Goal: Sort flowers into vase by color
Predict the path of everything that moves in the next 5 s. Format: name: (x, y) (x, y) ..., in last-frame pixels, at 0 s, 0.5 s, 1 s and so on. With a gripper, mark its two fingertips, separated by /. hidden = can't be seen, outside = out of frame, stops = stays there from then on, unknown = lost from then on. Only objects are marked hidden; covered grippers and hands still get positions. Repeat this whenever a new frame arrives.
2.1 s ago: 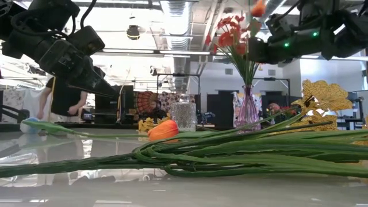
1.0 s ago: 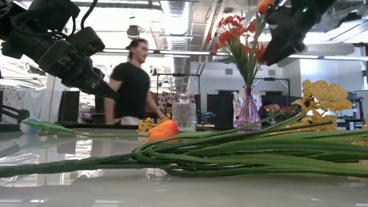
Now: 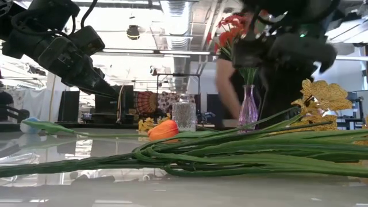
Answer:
orange tulip: (219, 135) (220, 121) (225, 64) hidden hidden (248, 20) (248, 28) (249, 37) (251, 43) (251, 46) (249, 45)
robot's right gripper: (261, 131)/(258, 134) (276, 165)/(273, 162) (256, 60)/(256, 60) outside outside (251, 11)/(251, 12) (243, 23)/(243, 23) (246, 39)/(246, 39) (248, 50)/(248, 50) (251, 32)/(251, 32) (250, 29)/(250, 29)

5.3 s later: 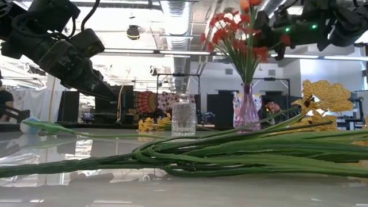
orange tulip: (250, 52) (251, 49) (253, 47) (253, 46) (254, 46) (255, 46) (255, 46) (256, 45) (255, 45) (256, 45) (262, 37)
orange tulip: (247, 45) (249, 42) (250, 40) (251, 38) (252, 36) (253, 35) (254, 35) (255, 35) (255, 36) (256, 36) (261, 31)
red flower bunch: (240, 51) (243, 48) (245, 45) (246, 44) (246, 44) (246, 44) (248, 44) (249, 44) (249, 44) (252, 45) (262, 35)
purple glass vase: (247, 110) (250, 110) (253, 109) (253, 109) (253, 109) (253, 109) (254, 109) (254, 109) (254, 109) (255, 109) (266, 109)
clear glass vase: (184, 116) (184, 116) (184, 116) (184, 116) (184, 116) (188, 116) (195, 117) stops
robot's left gripper: (116, 98)/(113, 96) (116, 98)/(113, 96) (115, 99)/(112, 97) (122, 90)/(120, 87) (190, 63)/(194, 61) (239, 84)/(248, 78) (253, 86)/(264, 82) (257, 90)/(261, 89) (255, 91)/(260, 90) (250, 95)/(262, 91) (249, 89)/(261, 85)
robot's right gripper: (242, 42)/(243, 42) (238, 41)/(238, 41) (236, 37)/(236, 37) (240, 31)/(240, 31) (246, 27)/(246, 27) (240, 28)/(240, 28) (240, 26)/(240, 26) (253, 36)/(253, 36) (253, 54)/(254, 55) (248, 44)/(253, 50) (259, 32)/(264, 39)

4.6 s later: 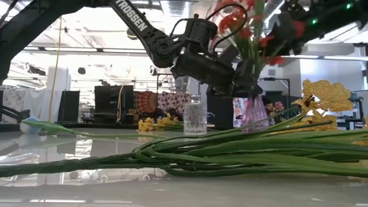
orange tulip: (256, 45) (262, 37) (264, 37) (269, 37) (270, 39) stops
orange tulip: (256, 36) (262, 31) (265, 31) (273, 31) (276, 35) stops
red flower bunch: (252, 45) (262, 35) (262, 35) (269, 37) (274, 39) stops
purple glass vase: (255, 109) (267, 108) (272, 108) (277, 108) stops
robot's left gripper: (250, 95)/(262, 92) (248, 88)/(260, 84) (248, 91)/(260, 88) (248, 93)/(260, 89) (247, 95)/(259, 92) (247, 95)/(259, 92) (246, 92)/(258, 89) (226, 68)/(235, 65) (180, 38)/(186, 34) (173, 38)/(167, 24) (169, 52)/(152, 29)
robot's right gripper: (252, 49)/(258, 54) (261, 31)/(265, 39) (269, 42)/(268, 41) (260, 30)/(267, 34) (270, 39)/(273, 40) (267, 21)/(271, 25) (268, 2)/(271, 10) outside outside outside (346, 97)/(320, 103)

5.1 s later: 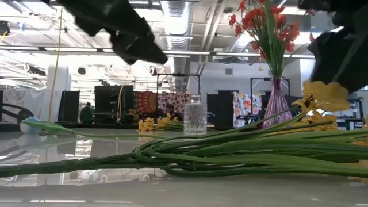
clear glass vase: (195, 117) (195, 117) (195, 117) (195, 117) (195, 117) (195, 117) (195, 117) (195, 117) (193, 117) (186, 117) (186, 117)
large yellow flower bunch: (247, 148) (247, 148) (257, 117) (266, 85) (276, 53) (230, 43) (184, 32) (196, 40) (204, 48) (204, 57) (213, 63)
robot's left gripper: (166, 58)/(149, 32) (189, 73)/(182, 46) (198, 82)/(197, 51) (179, 179)/(181, 195) (203, 70)/(203, 70) (188, 46)/(188, 46) (185, 46)/(185, 46) (203, 57)/(203, 57) (202, 64)/(202, 64) (200, 73)/(201, 72) (199, 74)/(204, 71)
robot's right gripper: (334, 98)/(309, 101) (304, 78)/(286, 78) (359, 49)/(321, 58) (367, 47)/(325, 56) (365, 48)/(325, 56) outside/(332, 55) outside/(332, 56) outside/(328, 57) outside/(328, 58) outside/(329, 58) outside/(338, 59)

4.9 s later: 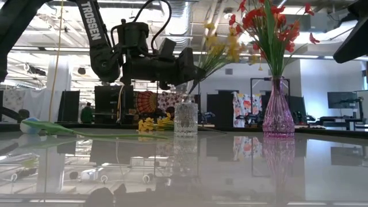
large yellow flower bunch: (213, 62) (213, 67) (213, 67) (213, 67) (213, 67) (211, 65) (201, 56) (195, 53) (193, 60) stops
robot's left gripper: (200, 75)/(204, 73) (183, 89)/(189, 87) (183, 76)/(187, 72) (193, 79)/(199, 74) (205, 86)/(215, 84) (210, 81)/(217, 79) (212, 76)/(212, 76) (198, 67)/(198, 67) (198, 74)/(202, 73) (187, 83)/(193, 82) (144, 87)/(143, 91)
robot's right gripper: outside/(336, 59) outside/(341, 59) outside/(330, 62) (355, 65)/(318, 64) (345, 66)/(312, 65) (345, 68)/(312, 65) (347, 68)/(313, 65) (364, 64)/(322, 63) (361, 64)/(320, 62) (359, 63)/(320, 62) (355, 65)/(317, 63)

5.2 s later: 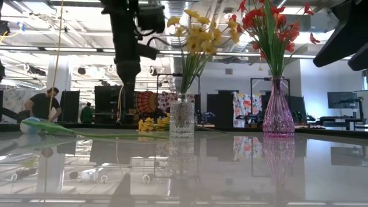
small yellow flower bunch: (173, 125) (173, 125) (173, 125) (173, 125) (173, 125) (173, 125) (155, 113) (118, 51) (120, 43) (122, 35) (131, 42)
robot's left gripper: (132, 87)/(132, 94) (137, 100)/(151, 97) (183, 106)/(196, 99) (199, 115)/(201, 119) (196, 121)/(193, 127) (188, 126)/(186, 130) (170, 116)/(170, 116) (135, 54)/(135, 54) (119, 31)/(119, 31) (135, 42)/(135, 42) (148, 48)/(148, 48)
robot's right gripper: (351, 65)/(315, 63) (338, 65)/(308, 62) (334, 68)/(307, 64) (335, 70)/(307, 66) (335, 89)/(309, 79) (340, 91)/(312, 82) (340, 92)/(312, 82) (339, 91)/(311, 82) (318, 87)/(298, 80) (305, 78)/(286, 74) (303, 79)/(285, 74)

